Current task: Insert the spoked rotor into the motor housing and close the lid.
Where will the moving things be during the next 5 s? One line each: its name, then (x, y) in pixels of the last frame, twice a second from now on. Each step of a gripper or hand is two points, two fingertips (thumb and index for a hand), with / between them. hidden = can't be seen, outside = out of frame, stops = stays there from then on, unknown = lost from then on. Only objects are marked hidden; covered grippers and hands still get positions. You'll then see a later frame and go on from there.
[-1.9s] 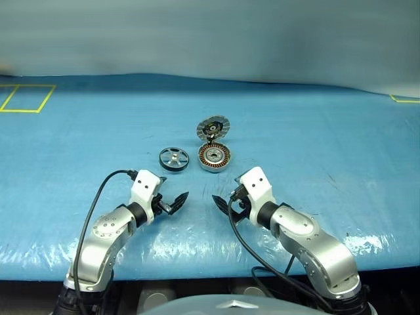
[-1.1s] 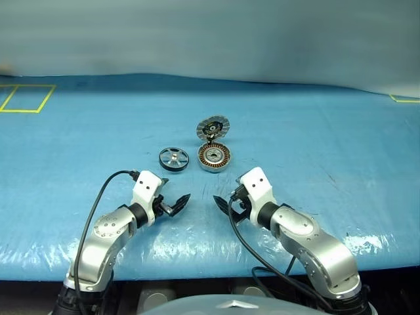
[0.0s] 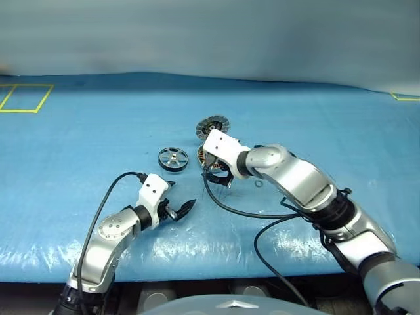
motor housing with copper coils: (214, 157) (212, 158) (210, 159) (207, 167) (195, 191) (193, 194) (194, 194) (194, 194) (209, 178) (224, 162) (224, 162)
round silver motor lid: (213, 128) (211, 129) (209, 131) (205, 136) (193, 160) (186, 163) (185, 164) (186, 164) (208, 148) (230, 134) (231, 133)
left gripper: (176, 182)/(196, 199) (175, 184)/(196, 200) (174, 186)/(195, 202) (171, 190)/(193, 207) (166, 191)/(186, 214) (167, 188)/(187, 212) (171, 192)/(191, 216) (173, 194)/(194, 217) stops
right gripper: (218, 156)/(201, 175) (215, 156)/(202, 173) (212, 156)/(203, 171) (209, 164)/(202, 178) (199, 189)/(192, 206) (198, 191)/(188, 210) (224, 167)/(208, 185) (251, 173)/(239, 181) (253, 180)/(244, 184) (249, 184)/(244, 187) (248, 182)/(243, 185)
human hand: outside outside outside outside outside outside outside (195, 159)/(188, 144) (215, 144)/(209, 133) (266, 165)/(264, 155) (394, 291)/(391, 281)

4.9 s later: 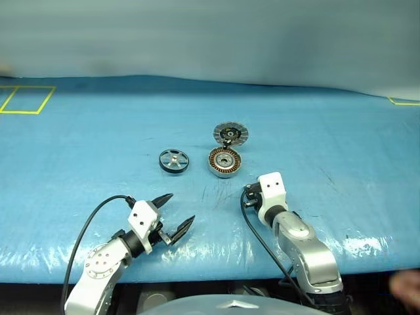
motor housing with copper coils: (224, 162) (224, 162) (224, 162) (224, 162) (224, 162) (209, 179) (199, 193) (196, 199) stops
round silver motor lid: (231, 134) (230, 132) (230, 132) (230, 132) (230, 132) (212, 147) (202, 159) (195, 165) stops
right gripper: (249, 184)/(244, 187) (245, 175)/(240, 178) (237, 170)/(231, 176) (229, 165)/(223, 174) (222, 161)/(216, 173) (208, 178)/(201, 191) (200, 192)/(192, 206) (198, 196)/(188, 211) (205, 183)/(192, 206) (237, 181)/(224, 189) (247, 186)/(240, 189)

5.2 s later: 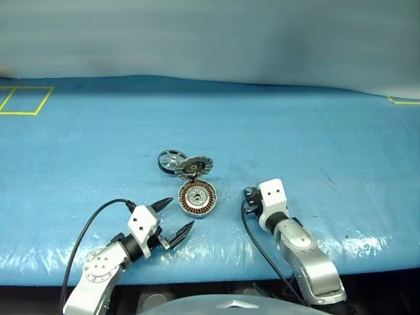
small metal ring washer: (248, 190) (220, 198) (199, 194) stops
left gripper: (174, 198)/(195, 220) (174, 197)/(195, 219) (175, 196)/(196, 218) (175, 196)/(196, 218) (175, 196)/(196, 218) (175, 196)/(196, 218) (175, 195)/(196, 217) (174, 194)/(195, 217) (173, 195)/(195, 217) (164, 191)/(185, 212) (138, 173)/(158, 191)
right gripper: (249, 188)/(244, 191) (221, 195)/(217, 198) (201, 188)/(194, 194) (204, 186)/(190, 200) (206, 183)/(186, 205) (203, 190)/(191, 203) (199, 191)/(193, 198) (195, 191)/(193, 194) (196, 191)/(194, 193) (199, 190)/(197, 192) (210, 190)/(208, 192)

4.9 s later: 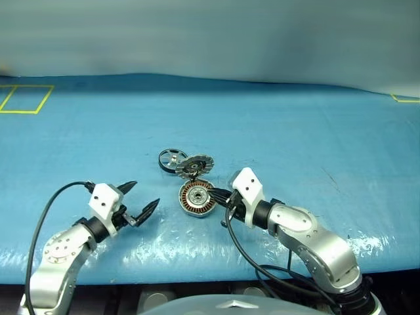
spoked rotor: (173, 161) (173, 161) (173, 161) (173, 161) (173, 161) (172, 161) (169, 162) (167, 162) (156, 157) (172, 201) (199, 192)
left gripper: (137, 182)/(159, 198) (140, 150)/(154, 172) (163, 139)/(169, 161) (169, 145)/(175, 171) (173, 145)/(176, 172) (175, 148)/(175, 172) (174, 152)/(170, 169) (173, 154)/(167, 167) (157, 152)/(153, 161) (172, 192)/(166, 206) (199, 183)/(196, 198)
right gripper: (209, 188)/(207, 190) (213, 194)/(211, 196) (215, 200)/(213, 202) (217, 200)/(215, 202) (219, 197)/(217, 200) (221, 196)/(219, 199) (221, 197)/(219, 199) (220, 198)/(219, 199) (220, 199)/(218, 201) (222, 203)/(220, 205) (225, 209)/(223, 211)

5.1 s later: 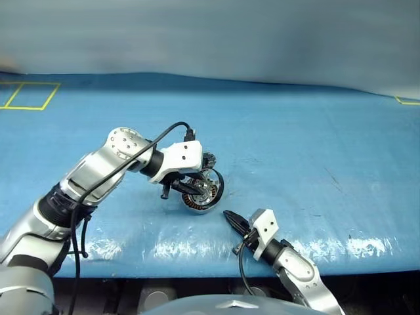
round silver motor lid: (198, 163) (198, 163) (197, 164) (197, 164) (198, 165) (198, 165) (197, 165) (195, 166) (193, 166) (195, 169) (196, 190)
spoked rotor: (205, 188) (198, 188) (198, 191) (199, 193) (200, 194) (200, 194) (199, 194) (197, 195) (196, 195) (196, 195) hidden
left gripper: (205, 179)/(203, 194) (199, 183)/(196, 194) (201, 183)/(198, 200) (203, 184)/(200, 206) (205, 186)/(204, 195) (191, 180)/(190, 183) (178, 189)/(180, 192) (177, 193)/(179, 195) (182, 207)/(184, 210) (179, 205)/(181, 207) (180, 207)/(181, 209)
right gripper: (225, 210)/(223, 212) (223, 209)/(221, 211) (223, 209)/(221, 211) (224, 209)/(222, 211) (230, 198)/(228, 200) (215, 187)/(213, 188) (199, 187)/(197, 189) (202, 179)/(200, 181) (226, 152)/(224, 154) (195, 158)/(194, 161) (187, 190)/(187, 193)

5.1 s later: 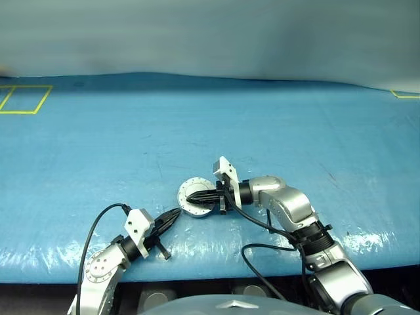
left gripper: (180, 207)/(181, 210) (179, 210)/(181, 213) (178, 208)/(179, 211) (177, 209)/(178, 212) (175, 209)/(177, 212) (172, 205)/(174, 207) (163, 180)/(165, 182) (174, 183)/(176, 186) (185, 185)/(186, 188) stops
right gripper: (187, 198)/(186, 200) (187, 186)/(183, 192) (203, 176)/(188, 194) (203, 179)/(186, 202) (199, 181)/(185, 199) (198, 180)/(184, 199) (199, 180)/(184, 199) (198, 180)/(184, 199) (201, 181)/(186, 201) (210, 187)/(196, 206) (204, 196)/(207, 203)

